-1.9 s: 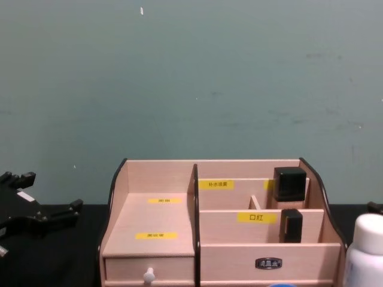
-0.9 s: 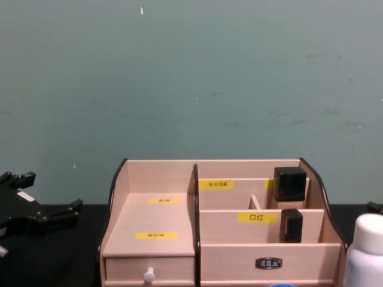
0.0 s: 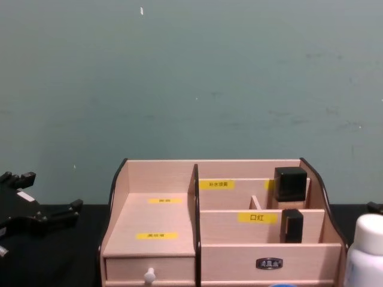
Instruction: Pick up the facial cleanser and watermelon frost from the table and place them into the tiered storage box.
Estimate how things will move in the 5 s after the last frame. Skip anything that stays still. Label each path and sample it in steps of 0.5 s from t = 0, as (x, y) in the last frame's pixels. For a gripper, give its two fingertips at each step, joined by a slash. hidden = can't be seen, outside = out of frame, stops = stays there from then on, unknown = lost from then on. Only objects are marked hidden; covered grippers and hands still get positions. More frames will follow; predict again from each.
robot's right gripper: (373, 205)/outside (374, 207)/outside outside outside outside outside outside outside outside (348, 282)/outside (338, 279)/(379, 247)

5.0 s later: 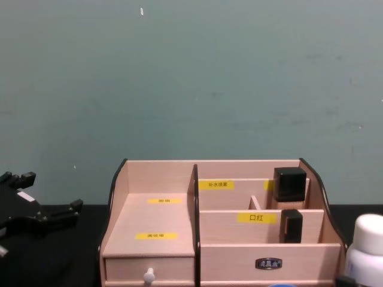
white spray bottle: (366, 257) (366, 257) (366, 257) (366, 257) (367, 251) (340, 210) (292, 171) (261, 140) (247, 145) (236, 158) (229, 172)
robot's right gripper: (338, 279)/(379, 247) (339, 277)/(380, 246) (342, 273)/(375, 248) (346, 270)/(371, 251) (349, 257)/(374, 240) (326, 196)/(350, 180) (270, 150)/(295, 137) (244, 119)/(269, 109) (221, 122)/(245, 112) (211, 140)/(234, 130) (212, 157)/(234, 146)

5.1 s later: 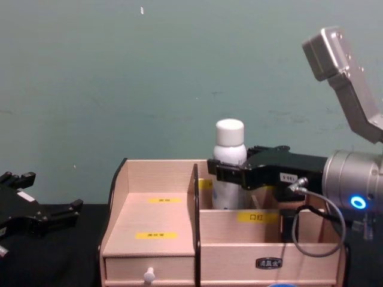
white spray bottle: (229, 175) (230, 185) (226, 189) (229, 188) stops
robot's right gripper: (212, 161)/(234, 150) (212, 172)/(235, 160) (207, 173)/(241, 156) (227, 129)/(266, 111) (276, 142)/(320, 119) (327, 229)/(379, 193) outside outside outside outside outside

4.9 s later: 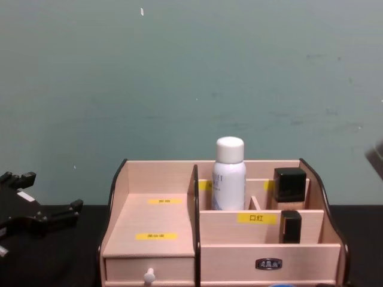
cream jar with blue lid: (282, 286) (282, 286) (282, 286) (282, 286) (280, 286) (278, 285) (267, 280) (214, 238) (181, 211) (169, 206) (160, 202)
robot's right gripper: outside outside outside outside outside outside outside/(290, 272) (198, 227)/(236, 205) (165, 199)/(203, 182) (145, 194)/(182, 177) (142, 189)/(177, 173)

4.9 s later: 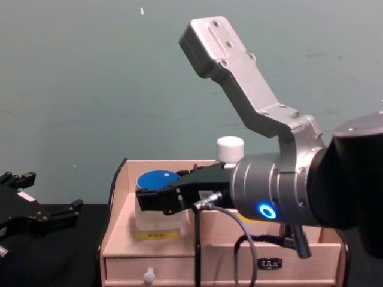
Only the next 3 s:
robot's right gripper: (143, 190)/(178, 174) (136, 191)/(171, 174) (139, 196)/(174, 181) (134, 201)/(181, 180) (137, 172)/(187, 150) (182, 113)/(236, 93) (304, 78)/(363, 62)

